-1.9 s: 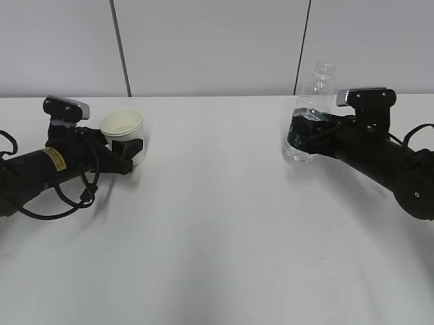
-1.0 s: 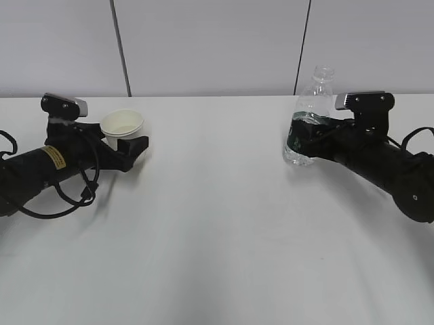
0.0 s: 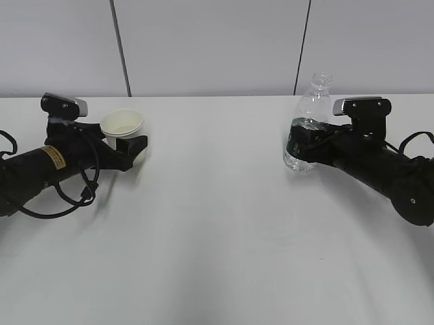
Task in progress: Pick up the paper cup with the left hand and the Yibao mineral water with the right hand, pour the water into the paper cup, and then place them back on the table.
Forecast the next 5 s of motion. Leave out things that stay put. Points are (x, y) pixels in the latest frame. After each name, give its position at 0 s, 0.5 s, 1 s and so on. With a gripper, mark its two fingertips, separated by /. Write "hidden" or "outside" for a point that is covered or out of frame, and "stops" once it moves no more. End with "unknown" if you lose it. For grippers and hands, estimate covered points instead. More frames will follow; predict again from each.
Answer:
robot's left gripper: (118, 132)/(142, 140) (118, 132)/(142, 140) (118, 132)/(142, 140) (118, 127)/(142, 136) (116, 116)/(141, 125) (115, 114)/(140, 123) (115, 111)/(139, 120) (112, 98)/(137, 108) (107, 86)/(134, 96) (82, 75)/(112, 80) (55, 50)/(89, 55)
robot's right gripper: (298, 133)/(318, 130) (295, 134)/(316, 130) (288, 136)/(318, 131) (288, 138)/(318, 133) (290, 135)/(320, 130) (292, 119)/(323, 113) (296, 99)/(328, 92) (301, 82)/(335, 75) (308, 58)/(343, 51) (317, 34)/(351, 28) (331, 22)/(366, 18)

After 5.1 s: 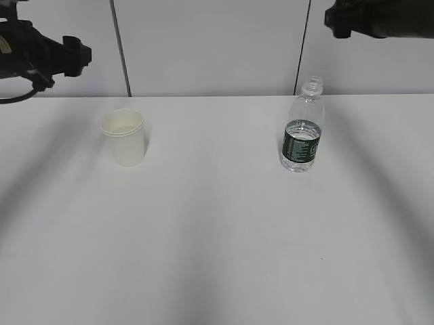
robot's left gripper: (50, 51)/(85, 54) (34, 61)/(68, 58) (22, 70)/(57, 67) (11, 99)/(48, 97) (9, 103)/(43, 101) outside outside outside stops
robot's right gripper: (334, 18)/(370, 15) outside (377, 21)/(419, 22) (381, 21)/(424, 23) (396, 24)/outside outside outside outside stops

